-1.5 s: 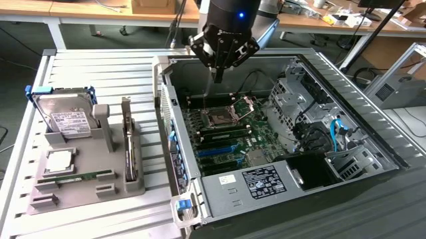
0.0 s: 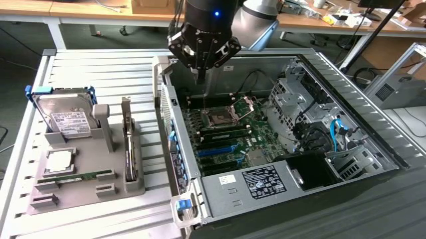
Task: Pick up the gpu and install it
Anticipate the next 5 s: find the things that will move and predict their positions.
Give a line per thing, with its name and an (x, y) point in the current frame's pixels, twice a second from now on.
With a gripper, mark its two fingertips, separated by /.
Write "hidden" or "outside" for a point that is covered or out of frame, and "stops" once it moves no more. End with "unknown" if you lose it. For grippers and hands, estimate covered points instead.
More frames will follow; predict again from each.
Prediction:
gripper: (213, 71)/(212, 71) (207, 72)/(207, 72) (203, 72)/(202, 72) (197, 73)/(197, 73) (192, 73)/(192, 73) (187, 74)/(187, 74) (182, 74)/(181, 74) (176, 75)/(175, 75) (170, 76)/(169, 76) (164, 77)/(164, 77) (164, 77)/(164, 77)

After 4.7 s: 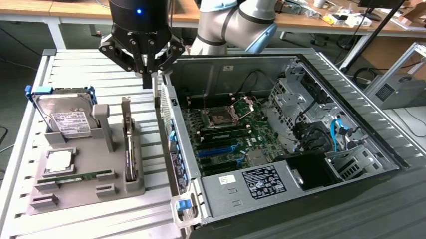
gripper: (164, 77)/(164, 77) (164, 77)/(164, 77) (164, 77)/(164, 77) (164, 78)/(163, 78) (162, 79)/(161, 79) (156, 80)/(156, 80) (148, 81)/(148, 81) (147, 81)/(147, 81) (151, 81)/(143, 82) (154, 81)/(140, 82) (155, 81)/(138, 83)

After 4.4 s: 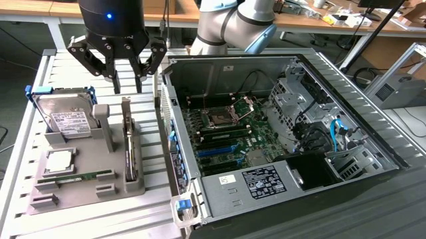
gripper: (154, 81)/(140, 82) (155, 81)/(138, 82) (155, 82)/(138, 83) (155, 84)/(138, 85) (154, 86)/(137, 87) (153, 88)/(136, 89) (152, 90)/(135, 91) (153, 95)/(136, 96) (153, 99)/(137, 100) (154, 103)/(137, 105) (154, 106)/(138, 108)

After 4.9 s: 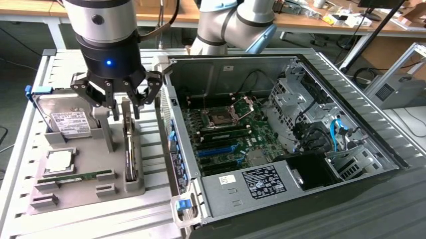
gripper: (154, 106)/(138, 107) (155, 109)/(138, 110) (155, 112)/(139, 114) (155, 115)/(139, 117) (155, 118)/(139, 120) (155, 122)/(140, 124) (155, 125)/(140, 126) (155, 127)/(140, 129) (156, 130)/(141, 132) (156, 132)/(141, 134) (156, 133)/(141, 135)

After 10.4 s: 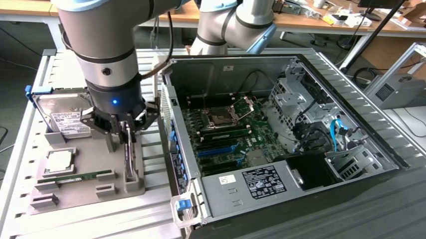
graphics card: (129, 141) (129, 139) (129, 137) (128, 133) (127, 130) (126, 127) (125, 127) (124, 127) (123, 126) (123, 123) (122, 121)
gripper: (152, 129)/(144, 131) (152, 126)/(144, 127) (151, 123)/(143, 125) (151, 119)/(142, 120) (150, 115)/(141, 116) (150, 113)/(141, 114) (150, 112)/(142, 113) (147, 113)/(138, 114) (147, 113)/(138, 114) (147, 111)/(138, 112) (146, 107)/(137, 107)

